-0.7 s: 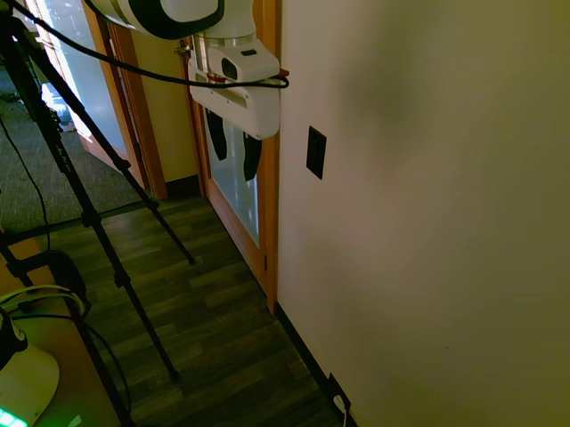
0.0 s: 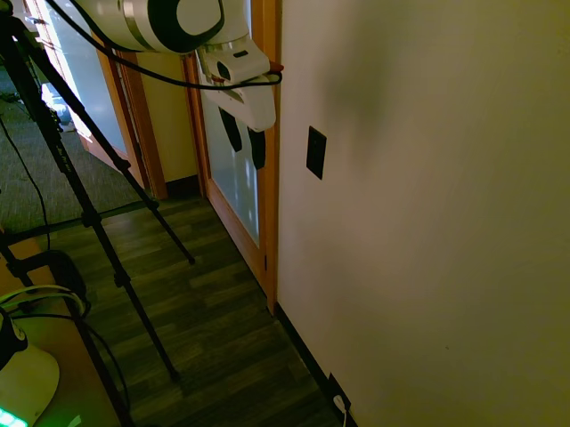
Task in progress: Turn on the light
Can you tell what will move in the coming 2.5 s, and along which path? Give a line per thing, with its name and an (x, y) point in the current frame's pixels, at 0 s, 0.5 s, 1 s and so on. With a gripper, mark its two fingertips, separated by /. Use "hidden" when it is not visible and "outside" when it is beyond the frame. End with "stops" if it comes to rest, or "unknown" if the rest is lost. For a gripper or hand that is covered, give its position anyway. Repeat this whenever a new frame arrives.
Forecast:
robot gripper: (238, 151)/(259, 169) (266, 151)/(283, 169) (290, 151)/(304, 169) (299, 155)/(313, 172) (303, 157)/(315, 171) (308, 162)/(314, 169)

